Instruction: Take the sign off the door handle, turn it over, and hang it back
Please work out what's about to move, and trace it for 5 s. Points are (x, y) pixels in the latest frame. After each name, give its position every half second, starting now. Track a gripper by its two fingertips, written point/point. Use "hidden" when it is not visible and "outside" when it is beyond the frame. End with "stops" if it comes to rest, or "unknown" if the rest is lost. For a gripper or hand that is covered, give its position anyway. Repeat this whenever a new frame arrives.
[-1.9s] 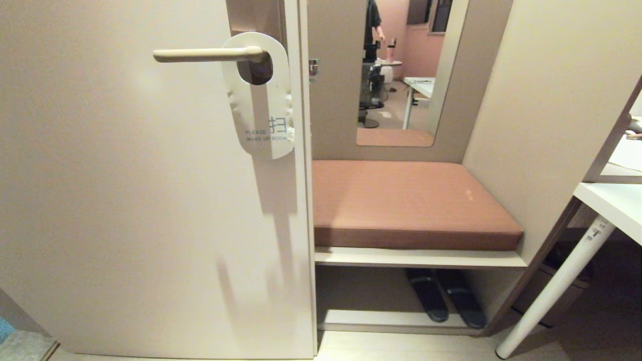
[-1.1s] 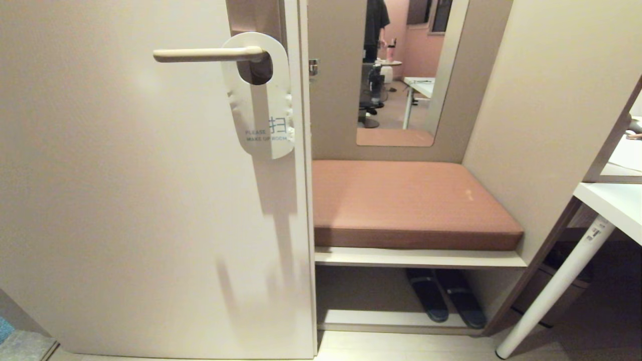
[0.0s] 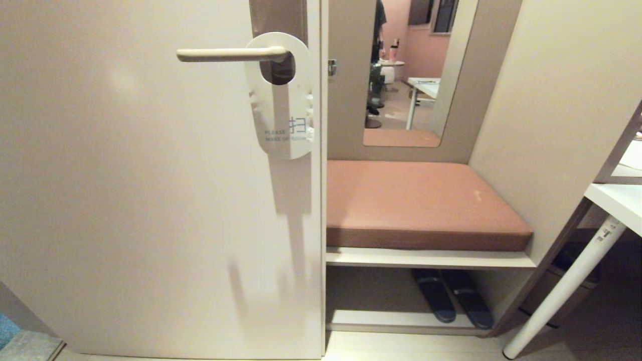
white door hanger sign: (280, 96) (346, 96) (358, 95) stops
robot's right gripper: outside outside outside outside outside outside outside (625, 122)/(626, 122) (479, 140)/(479, 139) (416, 133)/(416, 133) (387, 131)/(387, 131)

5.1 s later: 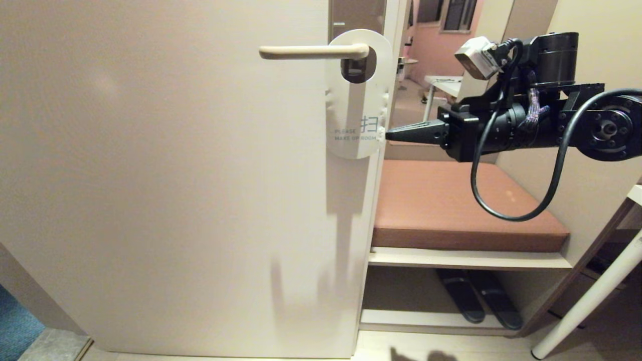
robot's right gripper: (387, 132)/(386, 131) (398, 126)/(398, 126) (400, 129)/(399, 122) (396, 133)/(395, 117) (388, 128)/(386, 108) (380, 130)/(378, 108) (374, 133)/(373, 110) (370, 129)/(367, 106) (363, 134)/(358, 112) (360, 132)/(355, 112) (349, 131)/(346, 113)

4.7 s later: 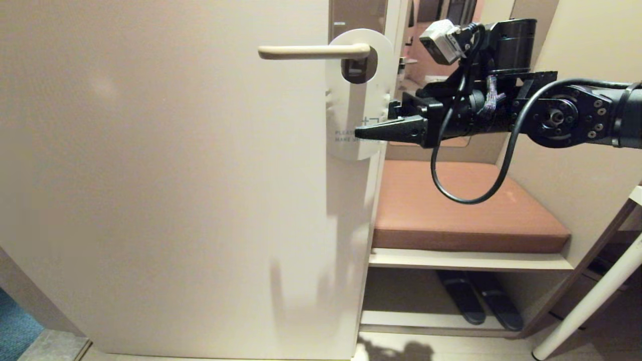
white door hanger sign: (358, 95) (358, 95) (358, 95) (358, 95) (359, 97) (360, 100) (360, 97) (356, 94) (350, 90) (344, 92) (340, 88)
robot's right gripper: (354, 129)/(350, 109) (347, 129)/(344, 111) (345, 123)/(342, 109) (345, 123)/(343, 109) (345, 120)/(344, 109) (344, 113)/(344, 113) (344, 112)/(344, 112) (348, 110)/(348, 110) (337, 101)/(337, 100) (328, 105)/(329, 104) (324, 102)/(325, 101)

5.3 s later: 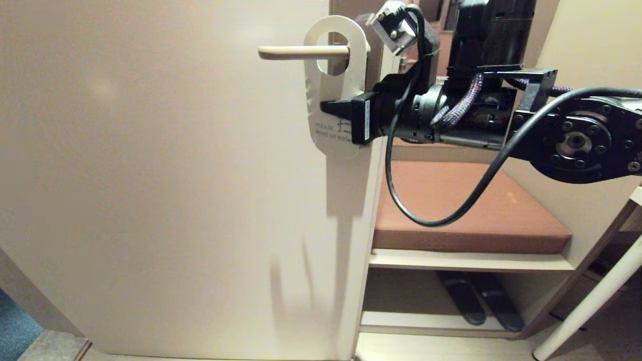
white door hanger sign: (336, 87) (328, 87) (322, 90) (316, 93) (303, 89) (291, 93) (285, 93) (277, 87) (267, 91) (273, 89) (304, 89)
robot's right gripper: (320, 101)/(321, 100) (314, 102)/(315, 101) (308, 105)/(310, 104) (305, 106)/(307, 106) (292, 101)/(294, 101) (278, 99)/(280, 98) (273, 100)/(275, 100) (267, 93)/(269, 93) (260, 99)/(262, 98) (263, 100)/(265, 99) (295, 103)/(297, 102)

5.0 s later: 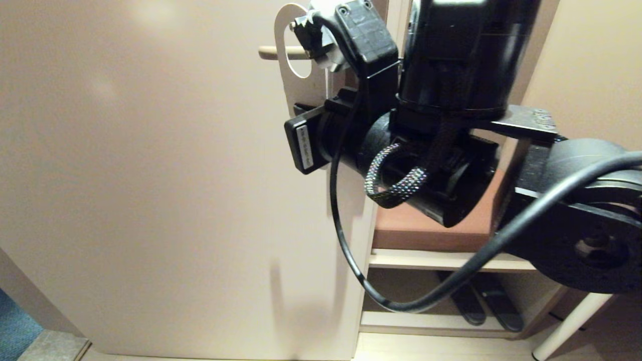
white door hanger sign: (304, 89) (403, 83) (593, 72) hidden (640, 320) (638, 347) hidden hidden hidden hidden hidden
robot's right gripper: (295, 103)/(297, 102) (378, 96)/(380, 95) (568, 85)/(570, 85) outside outside outside outside outside stops

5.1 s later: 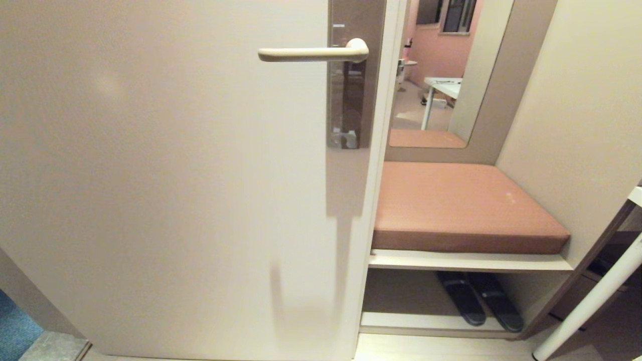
white door hanger sign: hidden hidden hidden hidden hidden hidden hidden hidden hidden (641, 291) (636, 261)
robot's left gripper: outside outside outside outside outside outside outside outside outside outside (54, 244)/(55, 245)

